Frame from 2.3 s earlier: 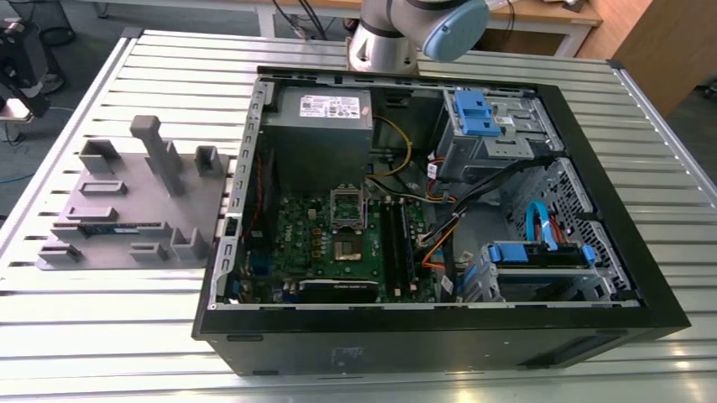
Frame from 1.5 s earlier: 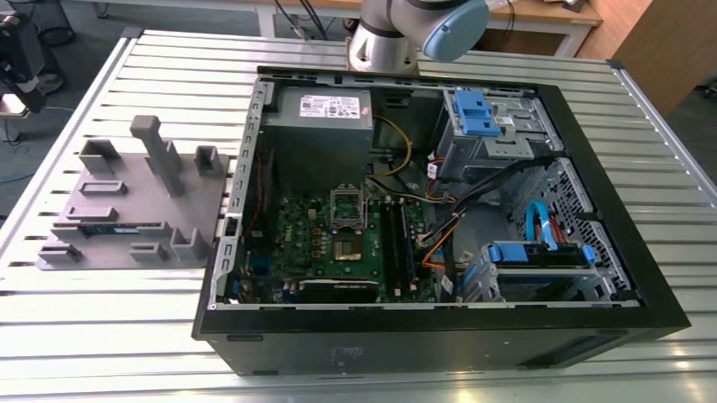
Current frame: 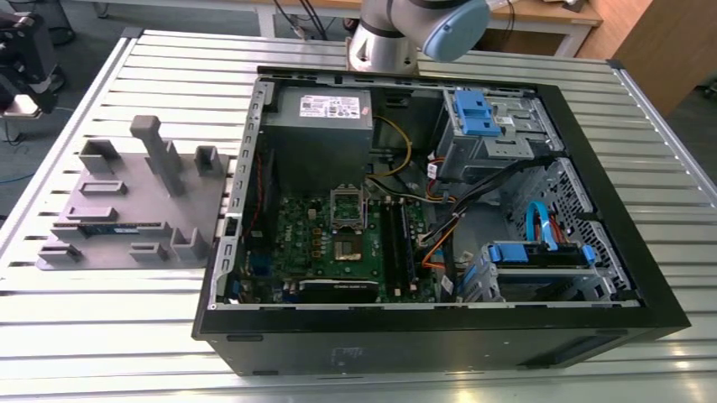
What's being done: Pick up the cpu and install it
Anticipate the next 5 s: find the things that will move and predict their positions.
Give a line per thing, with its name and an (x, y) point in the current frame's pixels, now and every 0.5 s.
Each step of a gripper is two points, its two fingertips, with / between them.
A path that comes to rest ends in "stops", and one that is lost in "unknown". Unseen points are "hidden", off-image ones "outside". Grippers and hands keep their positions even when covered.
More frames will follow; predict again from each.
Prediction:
square silver CPU: (22, 106) (30, 107) (39, 107) (47, 107) (54, 107) (61, 107) (64, 107) (70, 108) (74, 109) (78, 109) (84, 109)
gripper: (58, 121)/(23, 122) (65, 122)/(30, 122) (72, 122)/(37, 123) (79, 122)/(44, 123) (85, 122)/(51, 123) (91, 122)/(57, 123) (96, 122)/(62, 123) (101, 122)/(66, 123) (104, 122)/(70, 123) (109, 122)/(74, 123) (114, 122)/(80, 123)

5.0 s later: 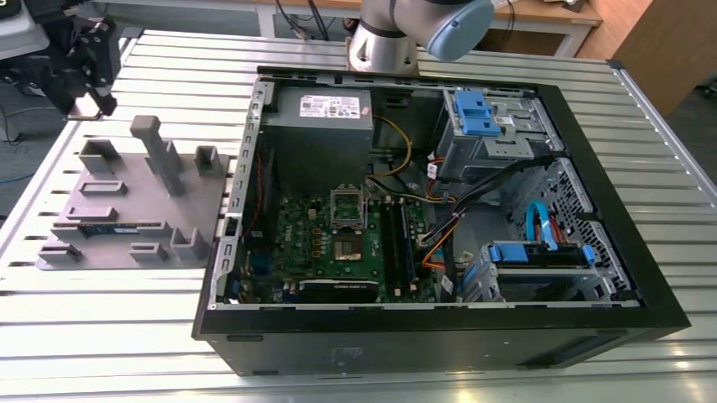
square silver CPU: (84, 109) (89, 109) (90, 109) (91, 109) (92, 109) (93, 109) stops

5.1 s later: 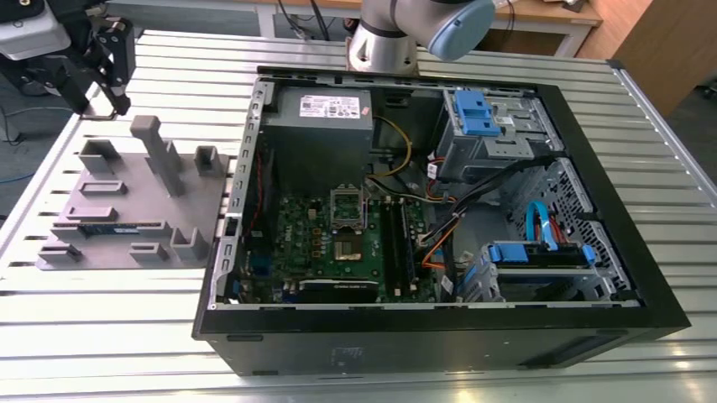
square silver CPU: (99, 109) (99, 109) (101, 109) (104, 109) (109, 109) (118, 109) (128, 110) (137, 110) (146, 111) (156, 111) (166, 111)
gripper: (127, 121)/(93, 122) (128, 121)/(94, 122) (130, 121)/(96, 122) (134, 121)/(100, 122) (138, 121)/(104, 122) (145, 121)/(112, 122) (155, 121)/(121, 122) (165, 122)/(131, 122) (174, 122)/(140, 122) (184, 122)/(150, 123) (193, 122)/(159, 123)

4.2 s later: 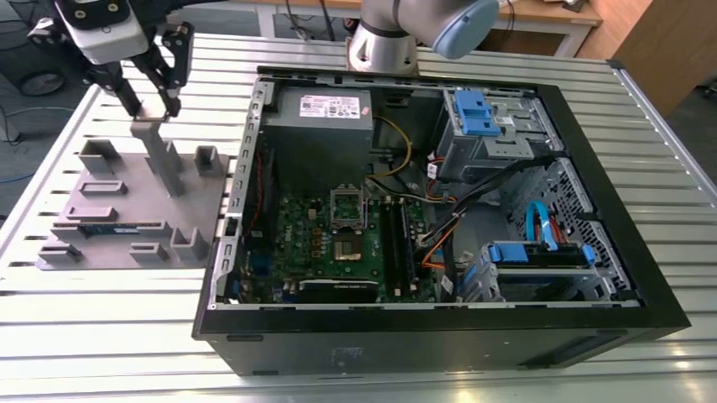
square silver CPU: (150, 111) (160, 111) (170, 111) (181, 112) (191, 112) (200, 112) (209, 112) (218, 113) (228, 113) (236, 113) (246, 113)
gripper: (178, 122)/(144, 122) (187, 122)/(154, 123) (197, 122)/(163, 123) (206, 122)/(173, 123) (215, 122)/(182, 123) (224, 122)/(191, 123) (233, 122)/(200, 123) (242, 122)/(209, 123) (250, 122)/(217, 123) (258, 122)/(225, 123) (268, 123)/(235, 123)

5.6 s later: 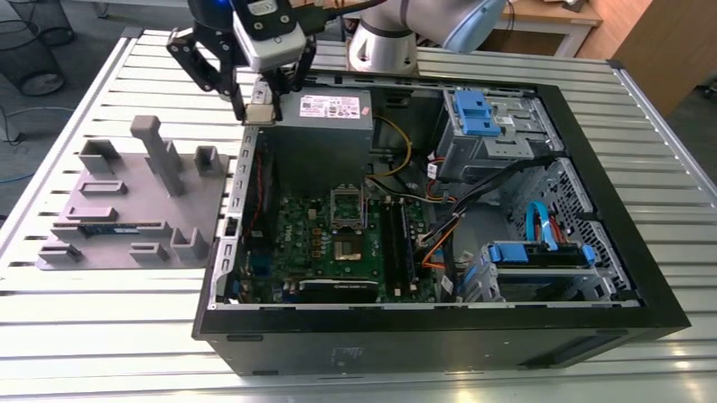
square silver CPU: (260, 114) (272, 114) (285, 115) (301, 116) (317, 116) (332, 116) (341, 117) (346, 118) (347, 121) (347, 124) (347, 127)
gripper: (281, 123)/(248, 124) (293, 123)/(261, 124) (306, 123)/(273, 124) (319, 123)/(287, 124) (339, 123)/(307, 124) (352, 123)/(321, 124) (364, 123)/(332, 124) (365, 123)/(333, 124) (365, 125)/(333, 126) (365, 128)/(333, 129) (365, 132)/(333, 132)

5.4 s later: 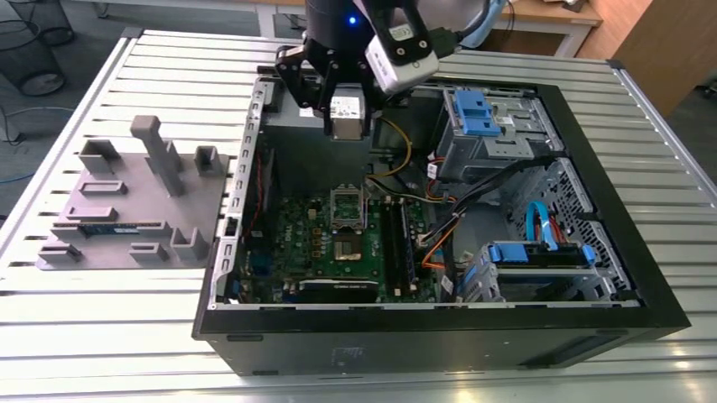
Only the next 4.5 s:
square silver CPU: (347, 130) (346, 134) (346, 144) (346, 154) (345, 165) (346, 167) (346, 170) stops
gripper: (366, 135)/(334, 135) (366, 140)/(334, 141) (365, 149)/(334, 149) (365, 158)/(334, 159) (365, 169)/(334, 170) (365, 175)/(334, 176) stops

